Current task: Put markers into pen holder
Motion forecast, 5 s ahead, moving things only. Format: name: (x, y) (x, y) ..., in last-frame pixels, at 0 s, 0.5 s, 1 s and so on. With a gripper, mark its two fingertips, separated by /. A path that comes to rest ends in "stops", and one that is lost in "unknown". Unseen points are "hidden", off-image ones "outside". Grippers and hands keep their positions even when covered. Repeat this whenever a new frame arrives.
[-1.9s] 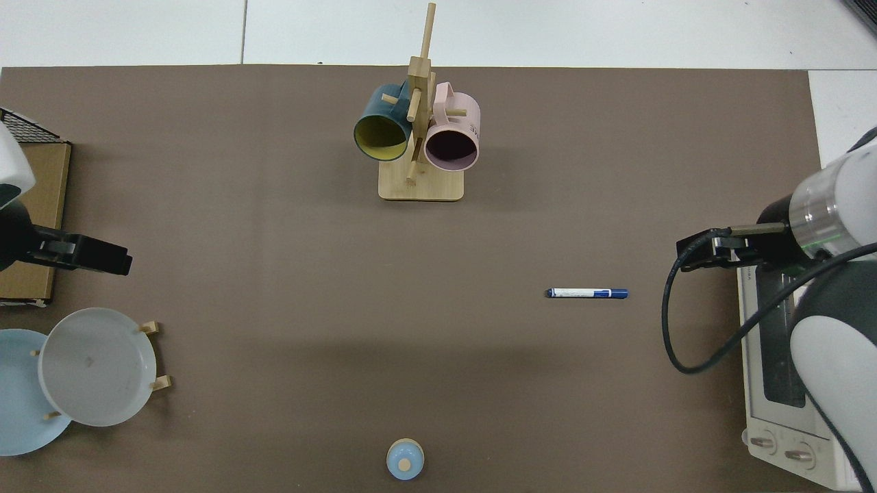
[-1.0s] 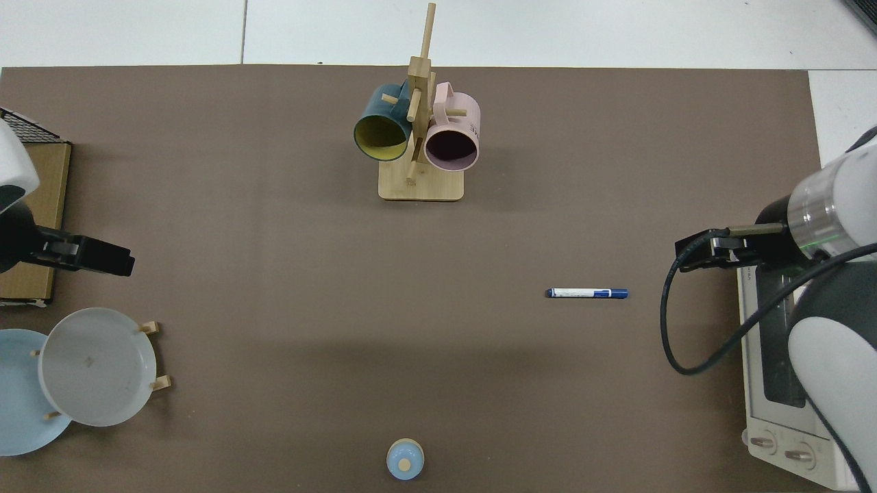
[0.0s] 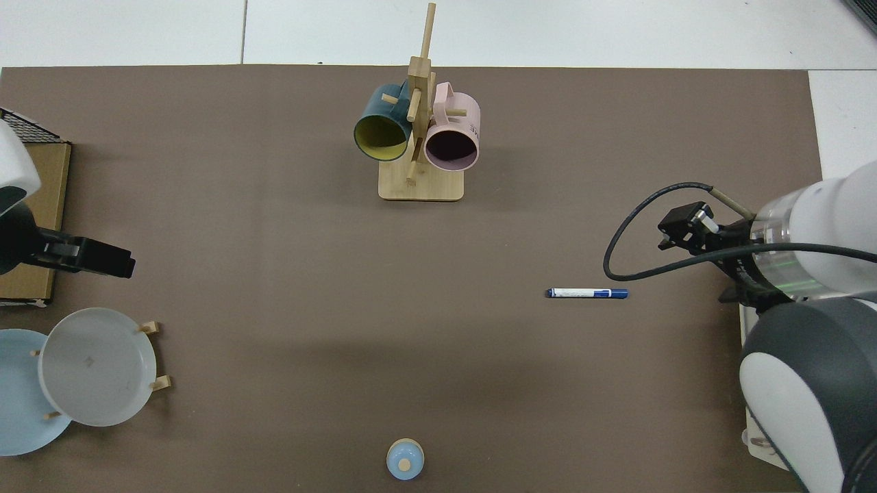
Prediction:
blue and white marker: (588, 293) (588, 293) (588, 293) (588, 293) (588, 293) (588, 293) (588, 293) (588, 289) (588, 289) (594, 287) (566, 317)
left gripper: (133, 260)/(132, 271) (135, 262)/(133, 273) (136, 266)/(134, 277) (137, 267)/(134, 278) (137, 267)/(134, 278) (137, 267)/(134, 278) (139, 270)/(137, 281) (141, 275)/(138, 286) stops
right gripper: (659, 245)/(702, 285) (640, 248)/(666, 304) (603, 257)/(618, 313) (583, 263)/(594, 313) (581, 265)/(592, 312) (581, 266)/(593, 311) (584, 270)/(593, 307) (588, 282)/(592, 294) (588, 282)/(592, 294) (593, 280)/(597, 293) (566, 307)/(572, 324)

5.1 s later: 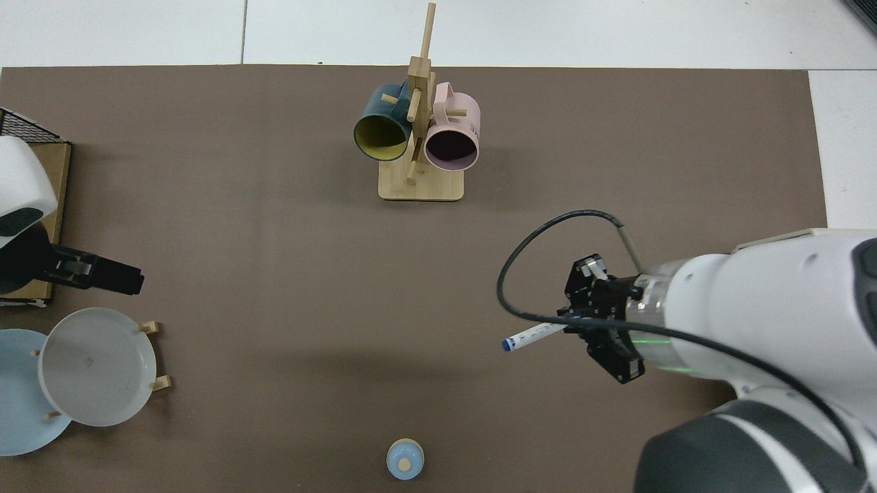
blue and white marker: (559, 325) (443, 371) (412, 354) (358, 340) (347, 319) (344, 316) (345, 313) (344, 310) (340, 304) (329, 298) (274, 286)
left gripper: (143, 277)/(140, 288) (129, 284)/(141, 295) (147, 248)/(175, 301) (219, 236)/(235, 306) (309, 280)/(313, 325) (348, 294)/(347, 325) (352, 301)/(351, 320) (351, 301)/(350, 316) (344, 296)/(346, 312) (328, 290)/(331, 306) (268, 278)/(272, 294)
right gripper: (559, 314)/(566, 331) (442, 361)/(448, 379) (414, 344)/(418, 362) (364, 331)/(366, 350) (356, 311)/(357, 327) (354, 308)/(355, 324) (355, 302)/(357, 324) (360, 293)/(362, 324) (370, 276)/(371, 325) (407, 258)/(422, 323) (485, 246)/(509, 297)

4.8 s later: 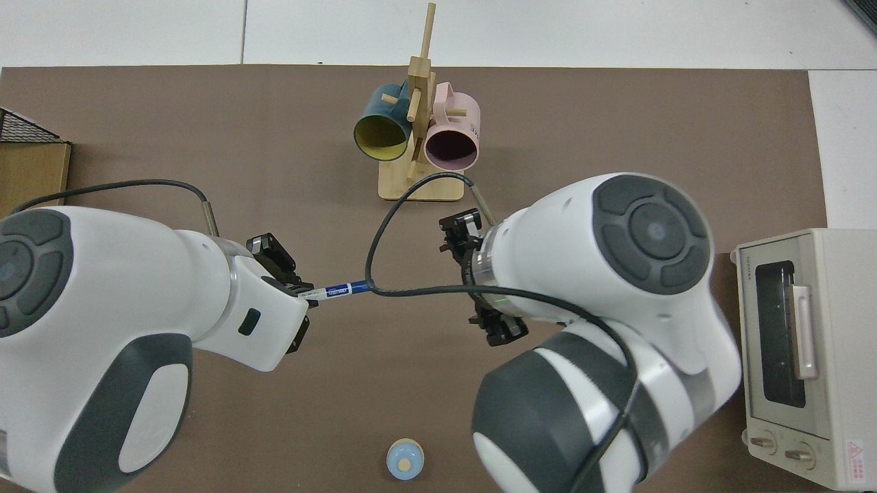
blue and white marker: (319, 294) (224, 276) (78, 249) hidden hidden hidden hidden hidden hidden hidden hidden
left gripper: (314, 286)/(318, 303) (217, 270)/(221, 284) (69, 246)/(72, 257) outside outside outside outside outside outside outside outside
right gripper: (440, 248)/(470, 320) (536, 244)/(553, 271) (596, 243)/(604, 259) (632, 240)/(638, 257) (660, 240)/(665, 257) (679, 245)/(683, 263) (682, 253)/(686, 272) stops

